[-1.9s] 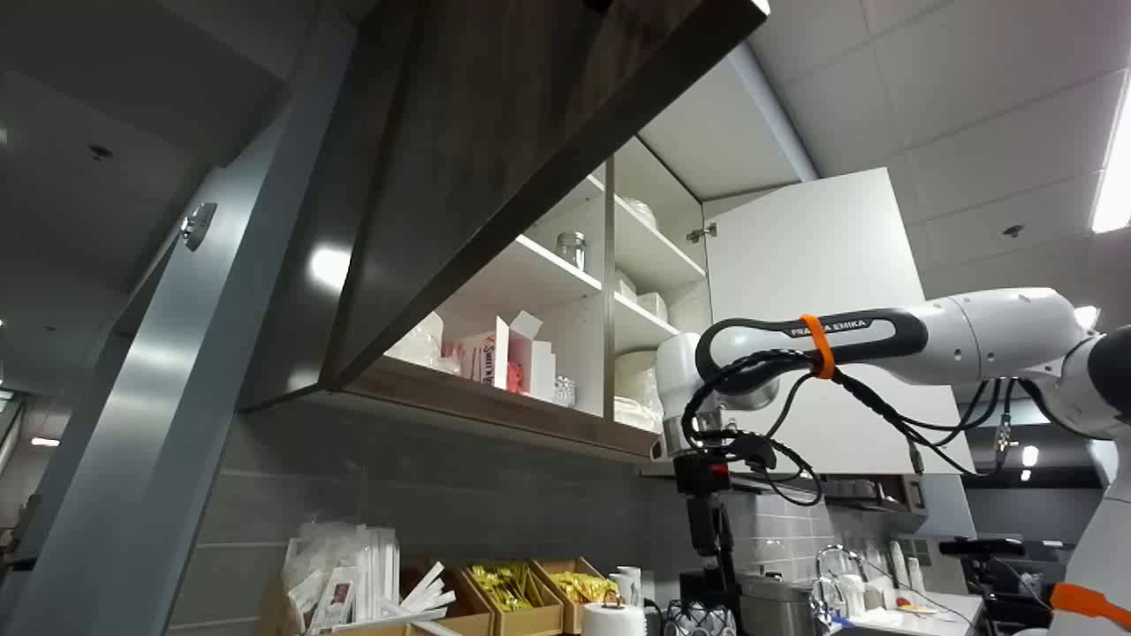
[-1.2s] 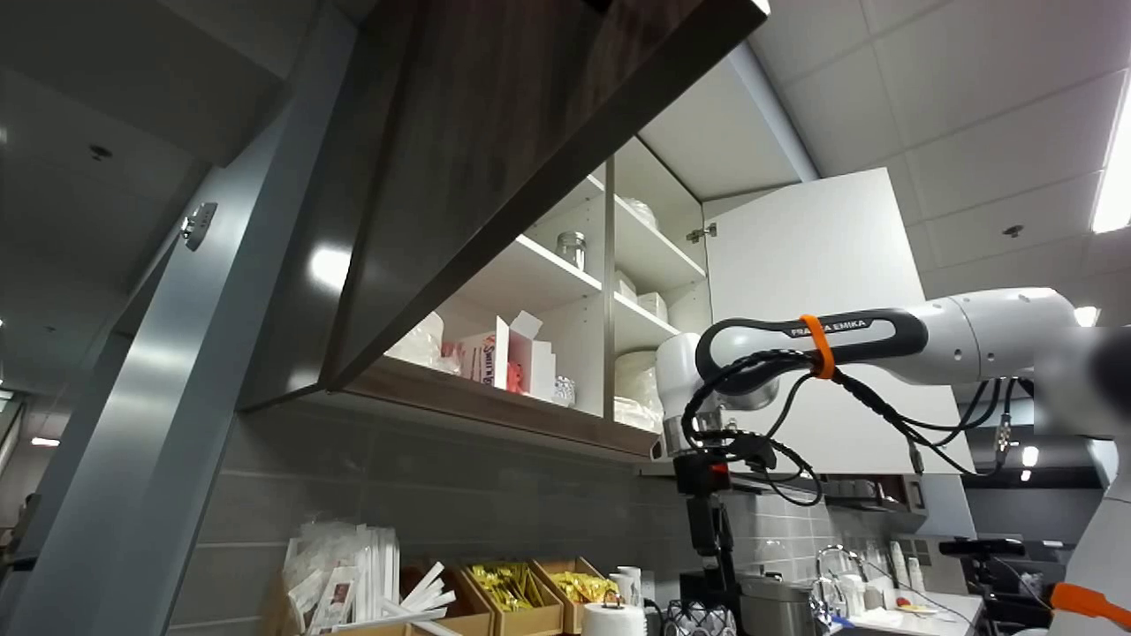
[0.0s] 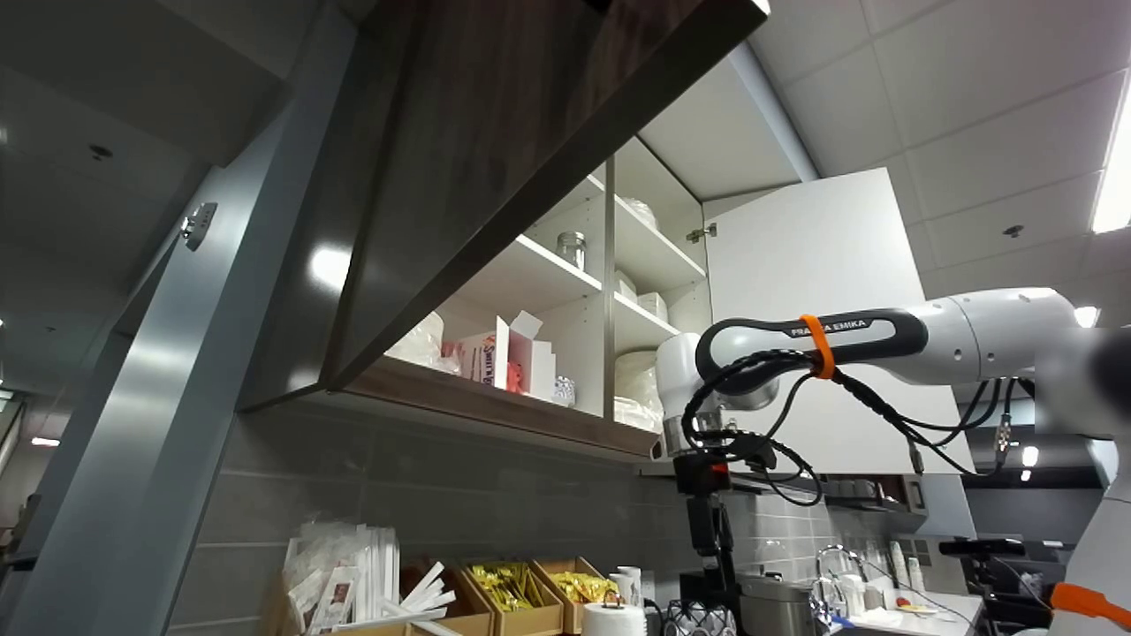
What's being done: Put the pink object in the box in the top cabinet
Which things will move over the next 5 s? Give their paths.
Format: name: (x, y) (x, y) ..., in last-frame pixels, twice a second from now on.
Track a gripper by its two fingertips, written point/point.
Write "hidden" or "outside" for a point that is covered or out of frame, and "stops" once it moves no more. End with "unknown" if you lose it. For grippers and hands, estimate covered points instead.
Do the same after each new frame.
gripper: (728, 583)/(717, 590) (728, 583)/(717, 590) (728, 583)/(717, 590) (728, 583)/(717, 590) (732, 598)/(718, 606) outside outside outside outside outside outside

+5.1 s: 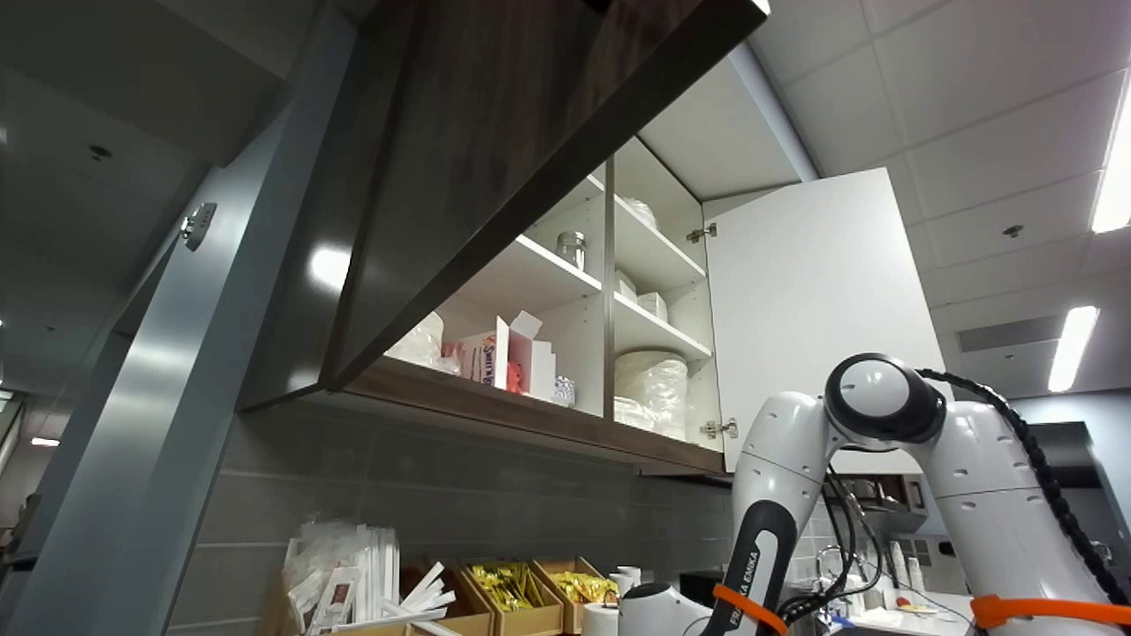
pink packet: hidden hidden hidden hidden hidden (617, 578) (615, 552) (615, 542) (614, 536) (605, 508) (589, 470)
gripper: outside outside outside outside outside (623, 623)/(623, 624) (616, 548)/(615, 549) (616, 549)/(615, 549) (615, 546)/(614, 546) (607, 512)/(606, 513) (591, 475)/(590, 476)

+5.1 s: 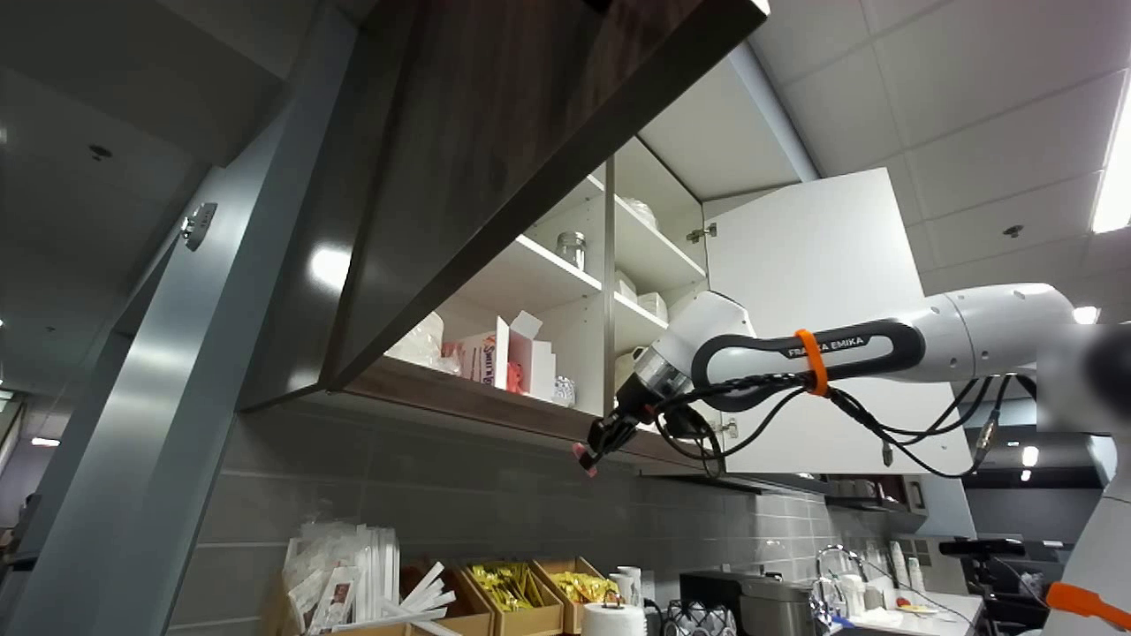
pink packet: (585, 459) (574, 420) (568, 394) (556, 382) (546, 375) (530, 376) (518, 375) (510, 375) stops
gripper: (585, 466)/(584, 466) (571, 426)/(570, 426) (568, 398)/(567, 398) (553, 388)/(552, 388) (543, 380)/(542, 379) (526, 385)/(525, 384) (516, 383)/(515, 383) (505, 389)/(504, 388) (501, 395)/(493, 392) (509, 395)/(485, 383) (512, 395)/(486, 380)

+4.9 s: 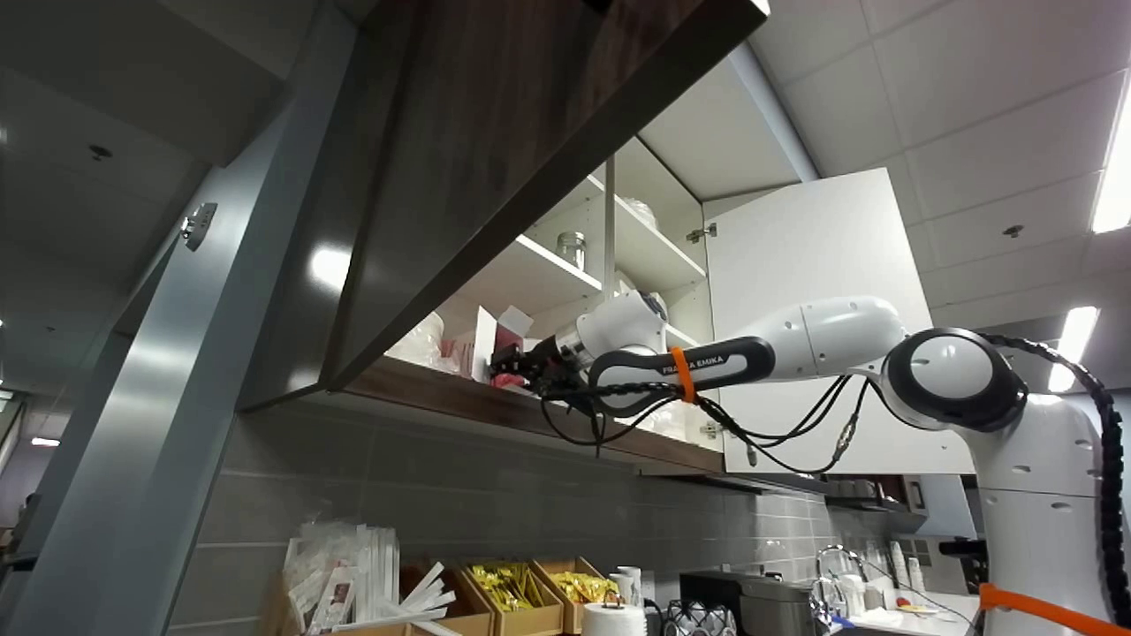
gripper: (513, 395)/(485, 379) (506, 390)/(493, 383) (509, 388)/(502, 383) (522, 393)/(500, 382) (528, 393)/(499, 379) (520, 392)/(509, 386) (530, 391)/(514, 384) (531, 390)/(521, 386) (536, 385)/(527, 381) (554, 387)/(542, 382) (598, 403)/(573, 393)

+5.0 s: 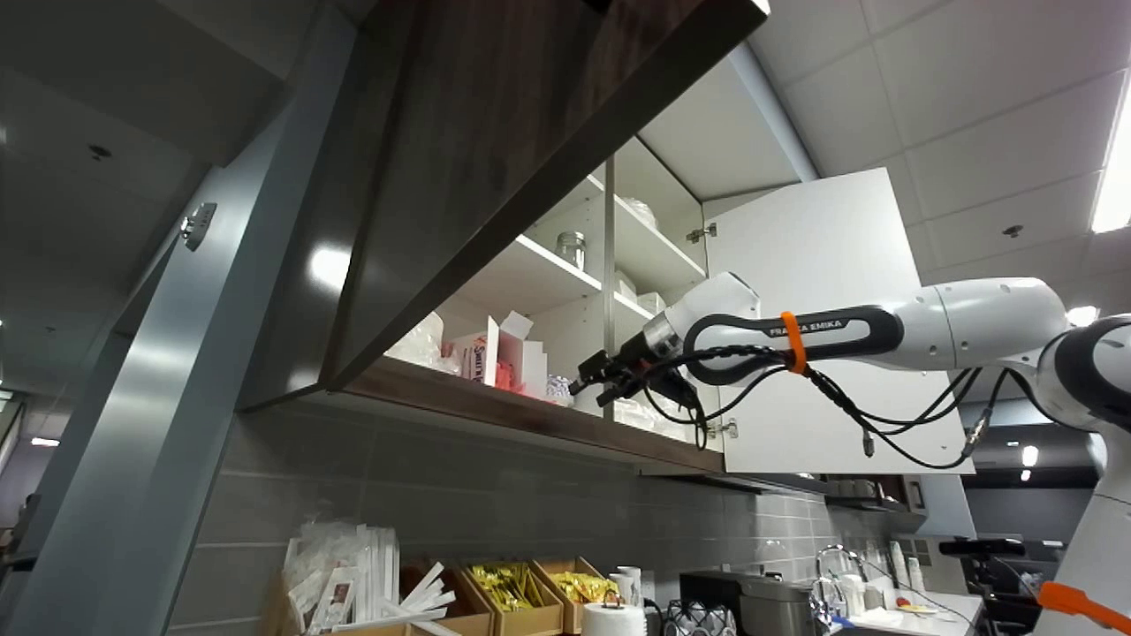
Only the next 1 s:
gripper: (598, 403)/(573, 393) (647, 434)/(622, 432) (670, 473)/(651, 478)

